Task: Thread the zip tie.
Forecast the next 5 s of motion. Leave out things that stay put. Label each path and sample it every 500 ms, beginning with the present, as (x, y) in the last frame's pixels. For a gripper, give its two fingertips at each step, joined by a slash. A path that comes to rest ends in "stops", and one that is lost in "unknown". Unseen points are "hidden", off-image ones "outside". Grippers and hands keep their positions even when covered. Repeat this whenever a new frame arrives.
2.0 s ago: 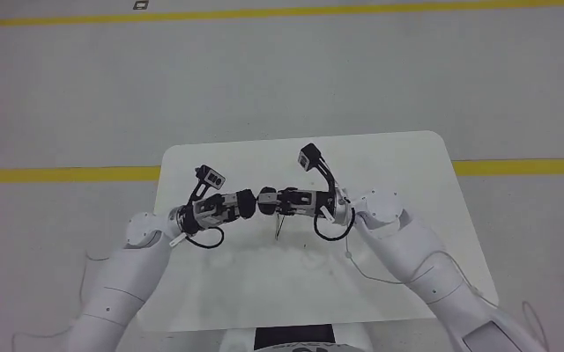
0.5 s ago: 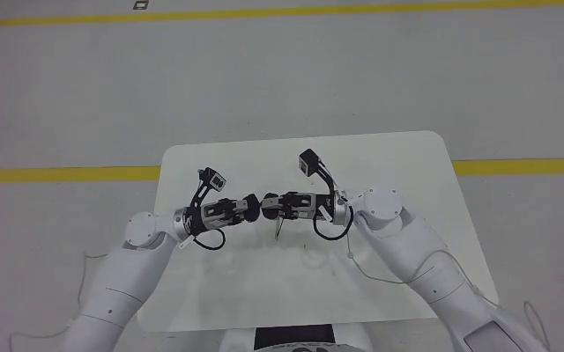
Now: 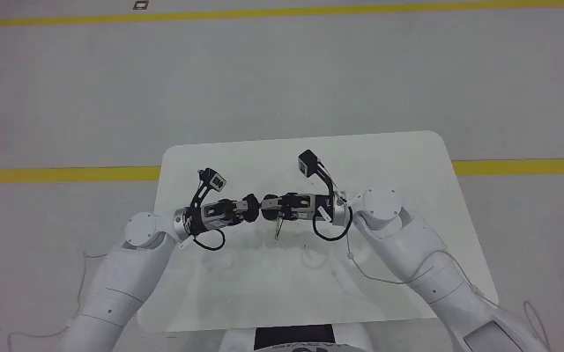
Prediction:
small black zip tie: (260, 207) (260, 207) (256, 204) (249, 202) (243, 203) (242, 210) (242, 207) (239, 206) (236, 204) stops
left gripper: (257, 205)/(257, 210) (257, 205)/(257, 210) (255, 203)/(255, 208) (247, 201)/(247, 206) (241, 202)/(241, 206) (240, 209)/(240, 212) (240, 206)/(240, 209) (237, 204)/(237, 208) (234, 202)/(234, 206) stops
right gripper: (262, 205)/(263, 209) (262, 205)/(263, 209) (266, 187)/(272, 205) (270, 185)/(275, 204) (273, 182)/(278, 202) (273, 182)/(278, 202) (273, 182)/(278, 202) (273, 182)/(278, 202) (273, 182)/(278, 202) (271, 189)/(277, 204) (268, 199)/(277, 208)

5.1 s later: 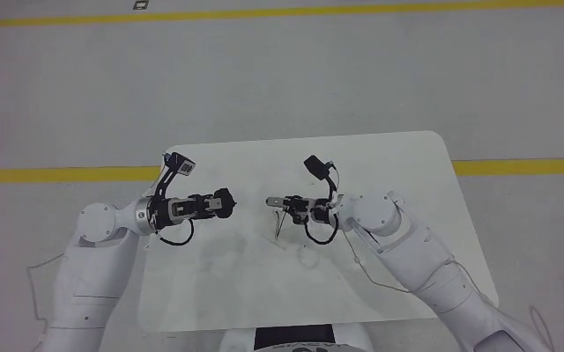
right gripper: (267, 202)/(277, 209) (264, 203)/(275, 210) (265, 202)/(276, 209) (266, 192)/(279, 202) (265, 195)/(278, 204) (262, 204)/(274, 213) (260, 207)/(273, 216) (260, 209)/(272, 218) (262, 211)/(273, 220) (266, 213)/(275, 221) (269, 214)/(277, 221)

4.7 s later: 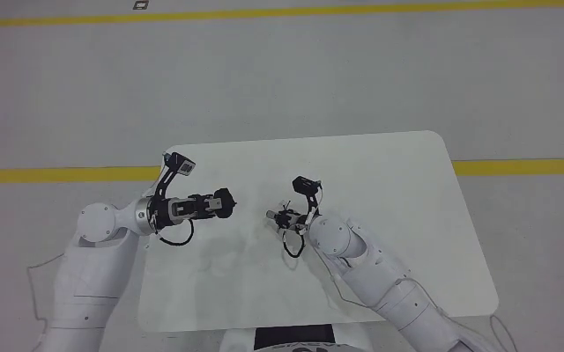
small black zip tie: (234, 203) (234, 203) (234, 203) (234, 203) (234, 203) (234, 203) (234, 203) (234, 203) (234, 203) (227, 204) (207, 206)
left gripper: (233, 202)/(233, 206) (233, 202)/(233, 206) (233, 202)/(233, 206) (233, 202)/(233, 206) (233, 202)/(233, 206) (233, 202)/(233, 206) (233, 202)/(233, 206) (233, 202)/(233, 206) (233, 202)/(233, 206) (225, 202)/(225, 207) (204, 204)/(204, 209)
right gripper: (267, 213)/(276, 221) (270, 215)/(278, 221) (273, 215)/(279, 221) (277, 216)/(280, 221) (278, 216)/(280, 220) (278, 217)/(281, 220) (277, 217)/(281, 219) (278, 216)/(282, 217) stops

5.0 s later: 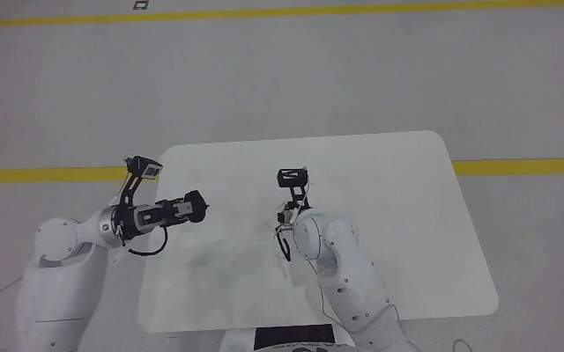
small black zip tie: (207, 206) (199, 207) stops
left gripper: (204, 204)/(204, 209) (196, 205)/(197, 209) stops

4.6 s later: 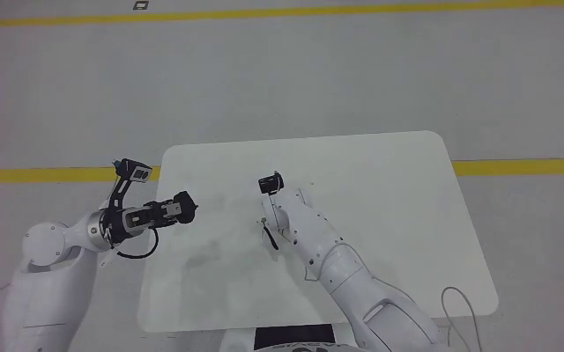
thin black zip tie: hidden hidden hidden (283, 207) (259, 211) (262, 206) (267, 202) (264, 197) (256, 193) (240, 190) (237, 186)
right gripper: (279, 217)/(282, 216) (280, 214)/(283, 213) (281, 211)/(284, 210) (282, 209)/(285, 207) (260, 211)/(263, 209) (263, 206)/(266, 204) (267, 201)/(269, 199) (264, 196)/(266, 195) (257, 193)/(258, 191) (239, 190)/(241, 187) (236, 187)/(238, 184)

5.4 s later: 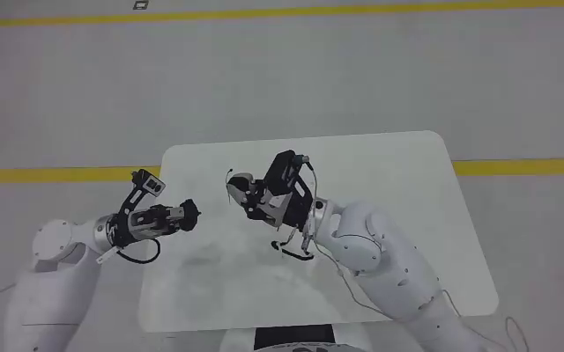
thin black zip tie: (227, 186) (227, 184) (220, 185) (219, 188) (209, 191) (204, 195) (201, 198) stops
right gripper: (227, 185)/(229, 182) (226, 184)/(228, 181) (219, 185)/(222, 182) (217, 187)/(220, 184) (208, 190)/(210, 188) (202, 195)/(204, 192) (200, 198)/(202, 196) stops

